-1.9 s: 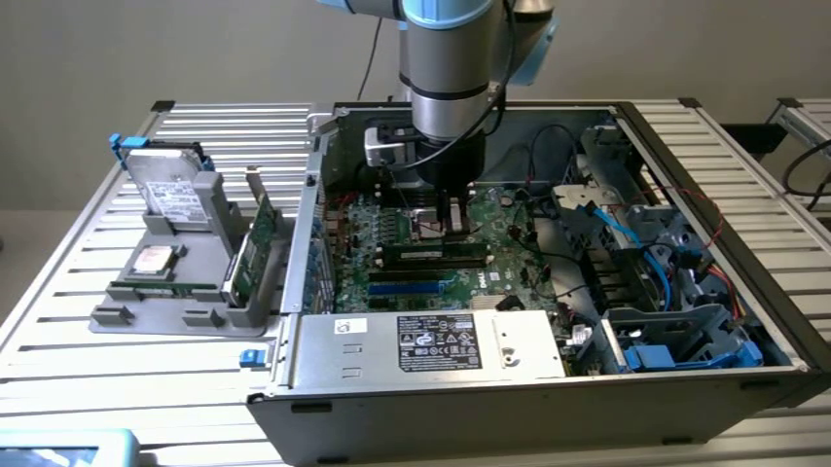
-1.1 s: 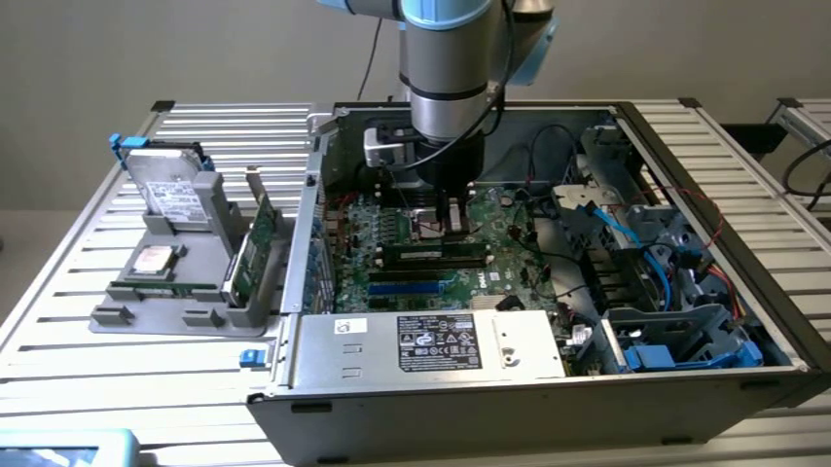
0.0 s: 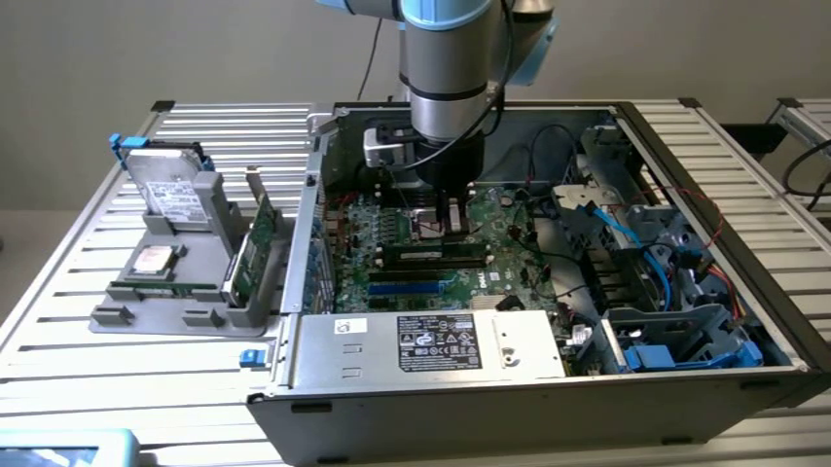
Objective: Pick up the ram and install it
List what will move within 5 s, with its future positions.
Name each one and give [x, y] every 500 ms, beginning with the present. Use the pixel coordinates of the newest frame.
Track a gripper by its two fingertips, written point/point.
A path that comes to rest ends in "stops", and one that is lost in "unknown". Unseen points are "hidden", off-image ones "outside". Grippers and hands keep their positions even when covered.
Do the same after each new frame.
gripper: [449, 250]/[449, 252] [449, 251]/[449, 252] [448, 251]/[449, 252] [448, 251]/[449, 253] [448, 252]/[449, 253] [448, 252]/[448, 253] [448, 249]/[449, 255] [453, 243]/[454, 249] [459, 238]/[460, 244] stops

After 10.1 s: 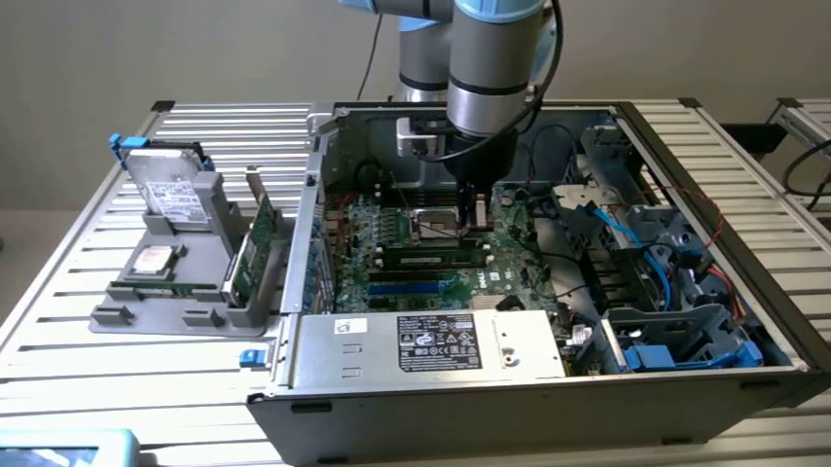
gripper: [467, 247]/[467, 247] [467, 248]/[467, 249] [467, 248]/[467, 249] [467, 249]/[467, 249] [466, 249]/[467, 249] [466, 249]/[466, 250] [466, 250]/[466, 251] [466, 251]/[466, 251] [462, 248]/[462, 248] [446, 248]/[446, 248] [435, 248]/[435, 249]

